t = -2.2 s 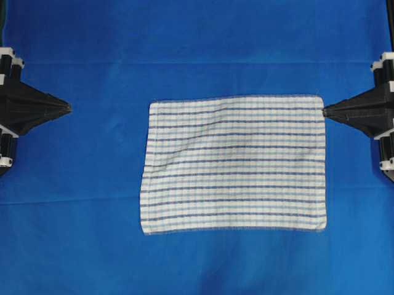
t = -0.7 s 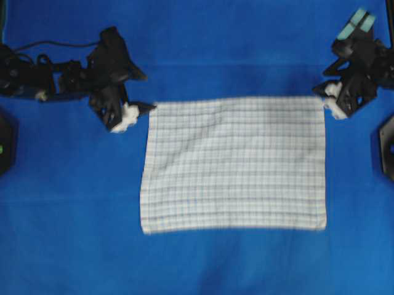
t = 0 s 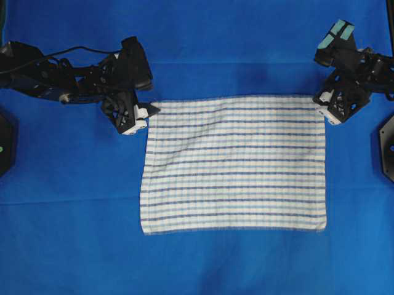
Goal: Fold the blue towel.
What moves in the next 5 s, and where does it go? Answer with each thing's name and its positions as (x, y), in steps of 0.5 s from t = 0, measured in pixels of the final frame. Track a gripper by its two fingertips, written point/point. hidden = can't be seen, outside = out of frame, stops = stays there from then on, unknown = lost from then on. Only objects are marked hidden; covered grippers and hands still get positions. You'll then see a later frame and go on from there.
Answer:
blue-striped white towel: (235, 163) (235, 163) (235, 161) (235, 161) (235, 175) (235, 187) (234, 192) stops
robot's left gripper: (153, 86)/(161, 111) (155, 101)/(156, 105) (156, 96)/(157, 101) (157, 100)/(158, 104) (155, 145)/(155, 149) (148, 197)/(148, 202) (147, 214)/(146, 219) (147, 209)/(146, 223) (152, 167)/(152, 200) (152, 147)/(154, 179) (152, 149)/(154, 180)
robot's right gripper: (311, 104)/(328, 79) (315, 101)/(322, 91) (314, 94)/(321, 84) (316, 95)/(323, 84) (316, 137)/(320, 126) (328, 191)/(328, 178) (325, 214)/(325, 200) (321, 223)/(322, 202) (321, 195)/(325, 161) (316, 163)/(326, 132) (312, 172)/(322, 143)

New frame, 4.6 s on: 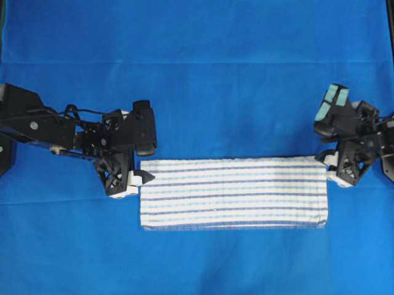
blue-striped white towel: (234, 193) (234, 193) (233, 192) (233, 191) (240, 168) (248, 148) (258, 130) (280, 137) (286, 145) (269, 149) (246, 151)
robot's left gripper: (153, 147)/(155, 179) (152, 150)/(154, 179) (148, 166)/(149, 170) (145, 166)/(146, 170) (145, 164)/(145, 168) (173, 178)/(173, 183) (220, 215)/(220, 220) (269, 235)/(269, 240) (311, 245)/(310, 250) (259, 236)/(259, 241) (231, 231)/(232, 235)
robot's right gripper: (315, 165)/(325, 135) (312, 174)/(322, 144) (313, 166)/(316, 155) (314, 160)/(318, 148) (336, 144)/(340, 132) (320, 117)/(326, 105) (299, 61)/(307, 49) (283, 40)/(291, 29) (311, 44)/(320, 33) (239, 60)/(246, 50) (223, 62)/(229, 51)

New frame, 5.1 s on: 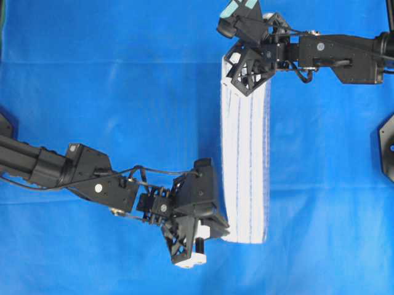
blue-striped white towel: (245, 151) (233, 152) (233, 152) (233, 152) (233, 152) (233, 152) (233, 152) (234, 150) (234, 150) (235, 150) (235, 153)
robot's left gripper: (229, 230)/(229, 236) (199, 201)/(199, 236) (178, 148)/(179, 181) (152, 114)/(151, 150) (172, 87)/(177, 122) (184, 51)/(199, 82) (196, 53)/(211, 81) (200, 59)/(208, 72) (208, 69)/(209, 72) stops
robot's right gripper: (222, 62)/(230, 51) (227, 76)/(244, 47) (273, 109)/(282, 73) (296, 134)/(299, 95) (289, 98)/(301, 62) (268, 76)/(287, 49) (255, 82)/(273, 57) (256, 78)/(268, 62) (258, 78)/(264, 69) (262, 70)/(268, 61) (259, 79)/(264, 69)

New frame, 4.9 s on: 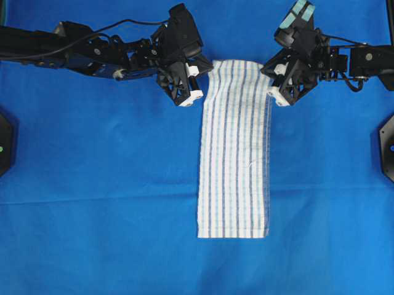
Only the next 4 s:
blue-striped white towel: (235, 150) (235, 168) (234, 183) (234, 192) stops
robot's left gripper: (212, 66)/(213, 68) (207, 110)/(208, 112) (199, 186)/(198, 189) (197, 224)/(197, 227) (196, 220)/(195, 223) (197, 200)/(190, 238) (171, 174)/(162, 216) (119, 123)/(110, 169) (69, 97)/(64, 142)
robot's right gripper: (260, 74)/(266, 65) (256, 120)/(260, 108) (265, 185)/(265, 172) (263, 221)/(261, 207) (262, 225)/(260, 211) (258, 238)/(255, 200) (284, 207)/(280, 166) (330, 159)/(327, 113) (350, 146)/(348, 102)

